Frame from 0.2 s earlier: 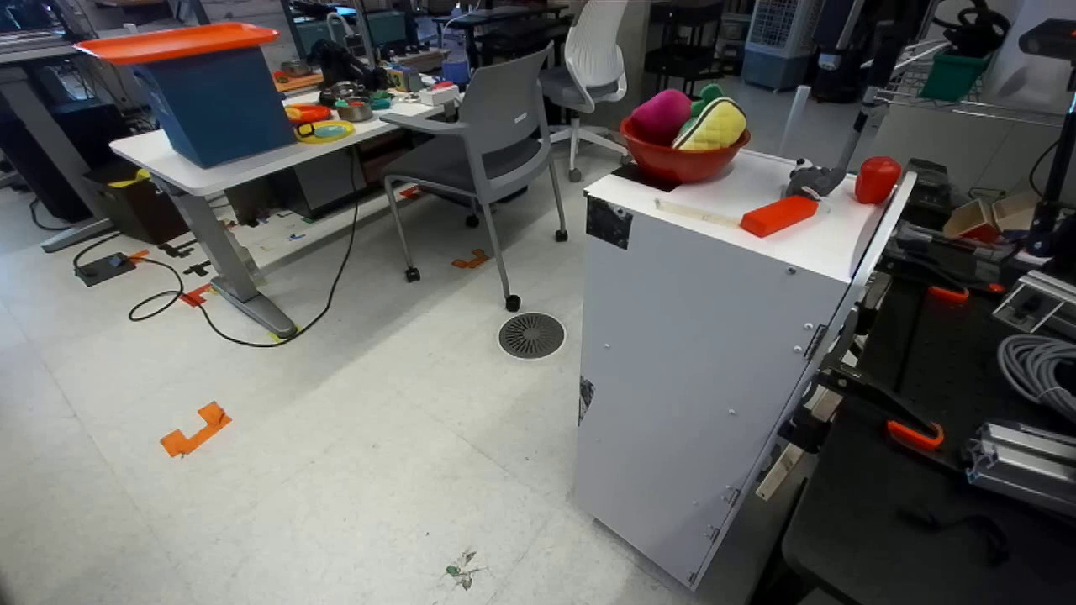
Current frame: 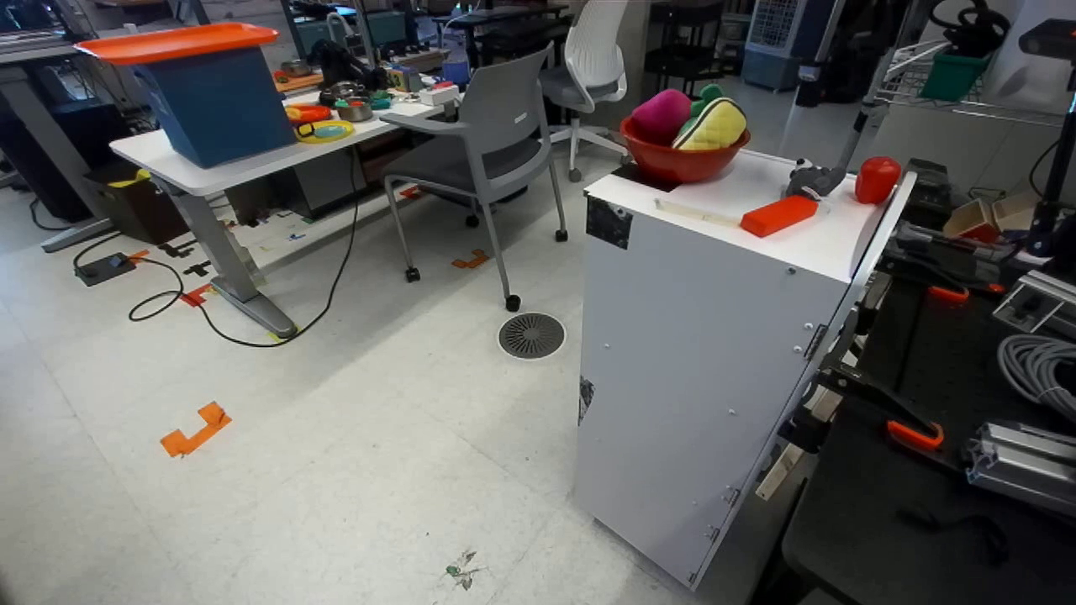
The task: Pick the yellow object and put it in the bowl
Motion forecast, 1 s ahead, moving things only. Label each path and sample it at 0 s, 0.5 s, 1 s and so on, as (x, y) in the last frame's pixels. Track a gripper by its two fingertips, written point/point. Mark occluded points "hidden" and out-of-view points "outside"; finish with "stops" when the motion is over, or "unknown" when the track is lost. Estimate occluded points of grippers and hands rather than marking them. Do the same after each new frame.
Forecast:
gripper: (853, 97)/(808, 107) (828, 110)/(784, 123) (829, 113)/(785, 127)

